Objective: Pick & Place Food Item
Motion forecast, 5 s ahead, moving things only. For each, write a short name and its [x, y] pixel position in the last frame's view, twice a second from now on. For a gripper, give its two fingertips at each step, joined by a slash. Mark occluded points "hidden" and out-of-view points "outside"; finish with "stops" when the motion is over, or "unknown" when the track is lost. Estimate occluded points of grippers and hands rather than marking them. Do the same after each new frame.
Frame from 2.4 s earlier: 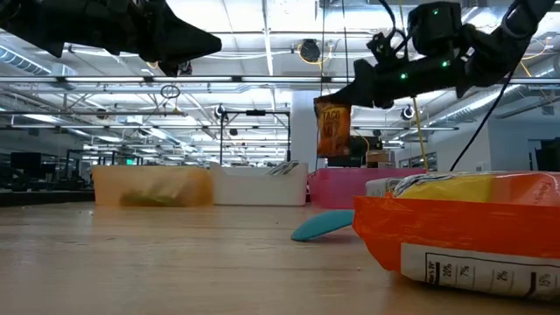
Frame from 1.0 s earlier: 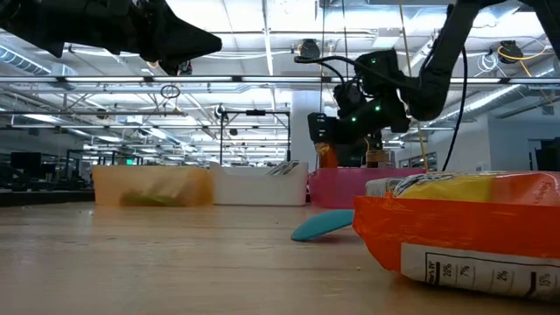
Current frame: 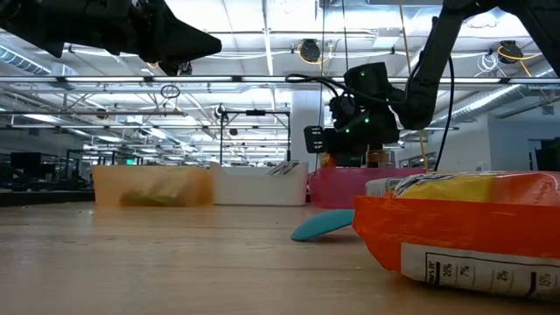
robot's left gripper: [223, 47]/[221, 44] [223, 45]/[222, 42] [223, 45]/[222, 42] [223, 45]/[222, 42] [223, 45]/[222, 42] [222, 48]/[221, 45] [220, 44]/[219, 40] [217, 21]/[214, 15] [215, 3]/outside outside [220, 3]/outside
robot's right gripper: [329, 151]/[329, 151] [330, 153]/[330, 153] [332, 155]/[332, 155] [331, 156]/[333, 156] [328, 155]/[335, 154] [314, 139]/[327, 135] [311, 93]/[323, 89] [342, 60]/[346, 64] [347, 57]/[346, 63] [358, 46]/[354, 51] [396, 79]/[388, 83]

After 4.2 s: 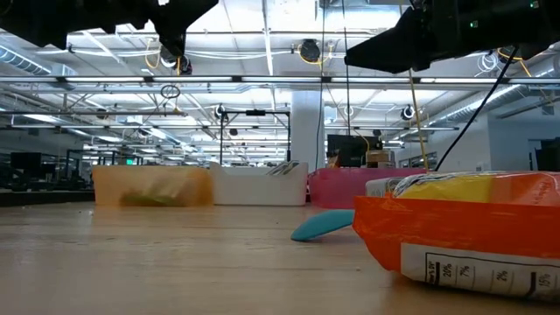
robot's left gripper: outside [220, 0]/outside [220, 6]/outside [220, 5]/outside [220, 22]/outside [220, 25]/outside [222, 20]/outside [271, 27]/outside [292, 46]/[282, 15] [295, 67]/[283, 38] [290, 79]/[279, 48]
robot's right gripper: [347, 59]/[346, 64] [381, 31]/[372, 38] [395, 100]/[391, 104] [403, 90]/[392, 99] [426, 65]/[404, 87] [407, 77]/[385, 95] [409, 43]/[383, 68] outside/[394, 35] [459, 9]/[410, 54] [415, 119]/[385, 128] [427, 152]/[404, 152]

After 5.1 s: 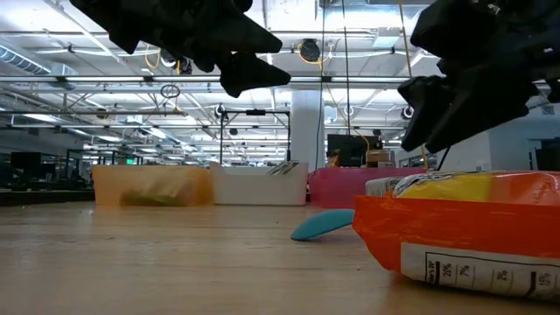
spice jar with white cap: [399, 198] [376, 198] [348, 197] [327, 197] [327, 197] [322, 197] [299, 198] stops
robot's left gripper: [289, 80]/[279, 48] [289, 80]/[279, 49] [289, 80]/[279, 50] [284, 90]/[274, 62] [266, 115]/[253, 84] [267, 140]/[255, 110] [265, 149]/[257, 122] [262, 156]/[257, 139] [264, 155]/[258, 141] [258, 152]/[253, 138] [238, 118]/[229, 97]
robot's right gripper: [426, 154]/[406, 153] [428, 192]/[410, 188] [352, 189]/[345, 182] [339, 172]/[331, 164] [380, 187]/[373, 184] [354, 202]/[353, 202] [299, 207]/[299, 207] [273, 151]/[272, 151] [300, 112]/[293, 108] [301, 132]/[297, 132] [309, 129]/[300, 135]

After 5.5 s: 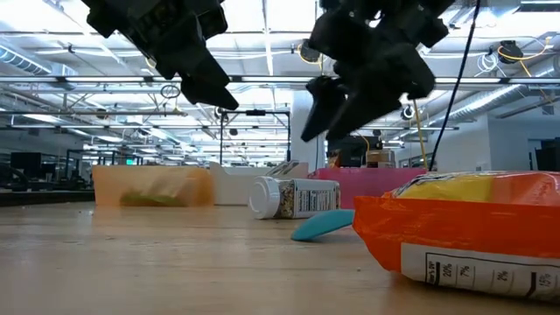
spice jar with white cap: [295, 198] [294, 198] [293, 198] [295, 193] [300, 186] [305, 179] [314, 106] [328, 52] [334, 37] [329, 32] [324, 28]
robot's left gripper: [237, 107]/[227, 84] [233, 112]/[223, 90] [232, 113]/[221, 91] [232, 113]/[221, 91] [232, 113]/[221, 91] [231, 114]/[220, 92] [230, 115]/[220, 94] [246, 100]/[243, 84] [300, 95]/[306, 79] [319, 91]/[327, 71] [323, 74]/[330, 51]
robot's right gripper: [325, 141]/[305, 142] [298, 185]/[275, 178] [300, 196]/[280, 187] [308, 199]/[289, 191] [311, 212]/[292, 205] [320, 203]/[303, 198] [328, 112]/[314, 114] [324, 58]/[318, 66] [337, 40]/[329, 53] [333, 29]/[326, 43] [321, 28]/[315, 42]

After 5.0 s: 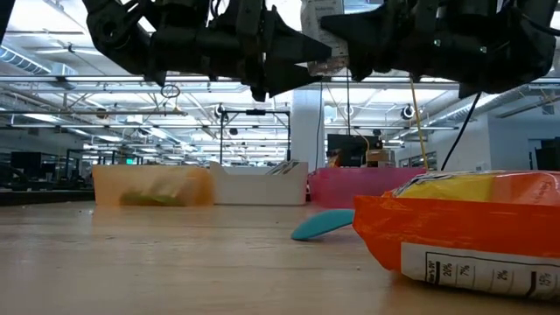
spice jar with white cap: [324, 28] [321, 27] [321, 27] [322, 27] [321, 30] [315, 33] [312, 35] [305, 50] [296, 68] [288, 87] [287, 87]
robot's left gripper: [323, 74]/[330, 51] [323, 71]/[329, 53] [323, 71]/[329, 55] [324, 69]/[329, 51] [323, 70]/[330, 48] [322, 76]/[329, 54] [321, 77]/[327, 63] [304, 106]/[307, 99] [277, 121]/[277, 118] [273, 127]/[275, 123] [273, 127]/[275, 123]
robot's right gripper: [321, 28]/[315, 42] [320, 26]/[314, 40] [320, 27]/[314, 41] [321, 26]/[314, 40] [320, 29]/[314, 43] [312, 28]/[306, 42] [311, 32]/[306, 46] [315, 36]/[305, 56] [298, 63]/[290, 75] [297, 63]/[289, 75] [292, 62]/[288, 70]

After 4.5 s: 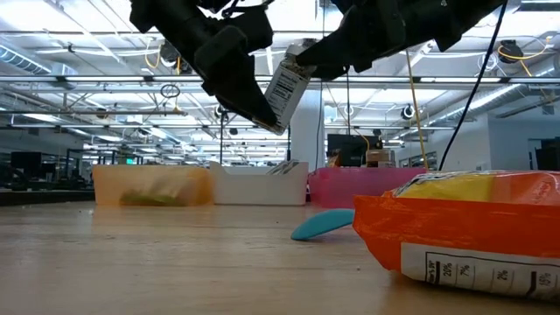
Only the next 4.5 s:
spice jar with white cap: [288, 87] [287, 87] [288, 89] [297, 98] [334, 122] [362, 153] [385, 168] [399, 175] stops
robot's left gripper: [273, 127]/[275, 123] [273, 127]/[275, 123] [276, 125]/[279, 118] [275, 113]/[277, 103] [255, 76]/[248, 57] [252, 84]/[245, 67] [253, 91]/[249, 74] [260, 83]/[256, 66] stops
robot's right gripper: [297, 63]/[289, 75] [292, 62]/[288, 70] [293, 62]/[288, 69] [300, 74]/[296, 79] [331, 97]/[331, 99] [356, 127]/[357, 127] [380, 144]/[382, 142] [394, 160]/[396, 158] [395, 162]/[398, 160] [394, 135]/[398, 135]

